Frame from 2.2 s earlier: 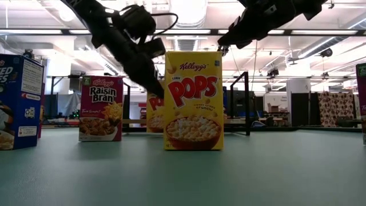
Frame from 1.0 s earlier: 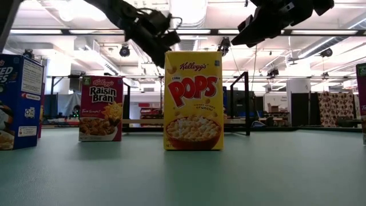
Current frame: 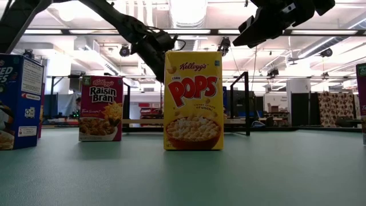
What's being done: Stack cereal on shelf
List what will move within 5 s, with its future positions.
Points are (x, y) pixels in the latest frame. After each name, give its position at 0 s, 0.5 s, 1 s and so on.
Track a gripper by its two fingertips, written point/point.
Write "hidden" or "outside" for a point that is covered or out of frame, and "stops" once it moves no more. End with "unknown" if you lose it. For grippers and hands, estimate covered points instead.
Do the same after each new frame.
purple Raisin Bran box: (365, 104) (365, 104) (365, 104) (365, 104) (365, 104) (365, 104) (365, 104) (365, 104) (365, 104) (364, 104) (344, 79)
robot's left gripper: (182, 93)/(182, 92) (182, 95)/(182, 95) (179, 95)/(179, 95) (171, 75)/(172, 72) (174, 45)/(173, 37) (157, 23)/(154, 12) (150, 16)/(146, 2) (149, 16)/(144, 2) (149, 16)/(143, 2) (149, 18)/(145, 6) (147, 29)/(142, 20)
robot's right gripper: (235, 43)/(235, 43) (235, 43)/(235, 43) (235, 43)/(235, 43) (233, 45)/(233, 45) (240, 45)/(240, 45) (250, 1)/(250, 1) (313, 25)/(313, 25) outside outside outside outside

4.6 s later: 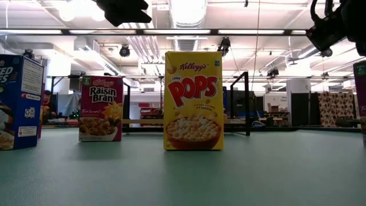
purple Raisin Bran box: (364, 104) (339, 73) (244, 15) (182, 4) (163, 35) (152, 73) (151, 94) (154, 100) stops
robot's left gripper: (149, 19)/(145, 7) (146, 30)/(141, 21) (145, 21)/(140, 16) (136, 19)/(135, 14) (120, 9)/(118, 1) (118, 10)/(115, 1) (119, 10)/(116, 2) (119, 11)/(117, 3) (124, 15)/(122, 7) (131, 24)/(130, 15) (143, 24)/(145, 15)
robot's right gripper: outside (365, 57)/(365, 62) outside/(249, 2) outside (163, 42)/(166, 43) (154, 81)/(156, 79) (151, 85)/(154, 82) (148, 78)/(152, 75) (162, 52)/(165, 52) (176, 35)/(176, 38) (202, 27)/(200, 31)

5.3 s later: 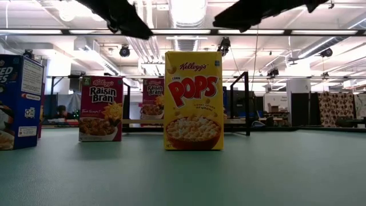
purple Raisin Bran box: (155, 99) (155, 99) (155, 99) (155, 99) (154, 99) (153, 100) (152, 100) (146, 99) (148, 101) stops
robot's left gripper: (149, 39)/(152, 36) (161, 67)/(159, 66) (161, 81)/(160, 80) (160, 81)/(159, 81) (160, 88)/(159, 87) (158, 87)/(157, 87) (153, 86)/(152, 86) (146, 83)/(146, 84) (153, 88)/(152, 88) stops
robot's right gripper: (215, 21)/(213, 25) (220, 28)/(218, 31) (221, 30)/(219, 34) stops

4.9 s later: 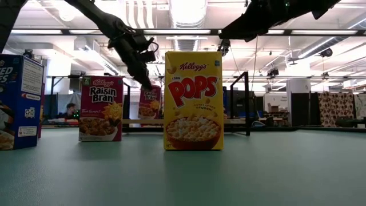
purple Raisin Bran box: (101, 109) (101, 109) (101, 109) (101, 109) (101, 109) (101, 109) (101, 109) (101, 108) (101, 108) (105, 103) (113, 93)
robot's left gripper: (153, 89)/(152, 90) (152, 90)/(151, 90) (150, 81)/(150, 80) (162, 49)/(161, 45) (141, 44)/(139, 37) (114, 68)/(111, 60) (110, 82)/(106, 77) (105, 89)/(100, 85) (104, 89)/(101, 86) (104, 88)/(100, 85) (117, 71)/(113, 68)

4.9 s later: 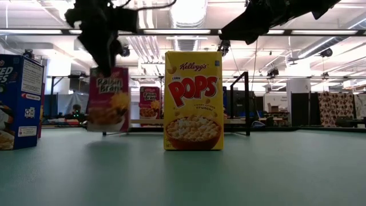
purple Raisin Bran box: (108, 100) (133, 69) (141, 79) (143, 90) (144, 101) (143, 99) (141, 97) (141, 98) (142, 99) stops
robot's left gripper: (112, 79)/(108, 76) (133, 52)/(129, 53) (141, 64)/(139, 65) (143, 83)/(140, 85) (146, 87)/(142, 88) (140, 88)/(137, 88) (142, 86)/(139, 85) (142, 86)/(140, 86) (142, 88)/(140, 87) (143, 92)/(140, 92) (143, 92)/(140, 92)

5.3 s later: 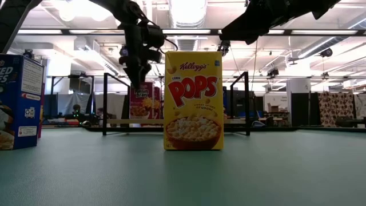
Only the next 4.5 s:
robot's left gripper: (142, 90)/(138, 90) (156, 72)/(154, 71) (158, 80)/(158, 81) (155, 86)/(155, 86) (148, 88)/(148, 88) (148, 83)/(148, 84) (159, 66)/(158, 65) (165, 52)/(164, 51) (143, 45)/(142, 43) (132, 29)/(129, 27)
robot's right gripper: (222, 33)/(220, 38) (222, 33)/(220, 38) (223, 34)/(221, 39) (223, 34)/(221, 39) (223, 34)/(221, 39) (223, 34)/(221, 39) (223, 34)/(221, 39) (223, 36)/(221, 40) (222, 34)/(221, 39) outside/(222, 7)

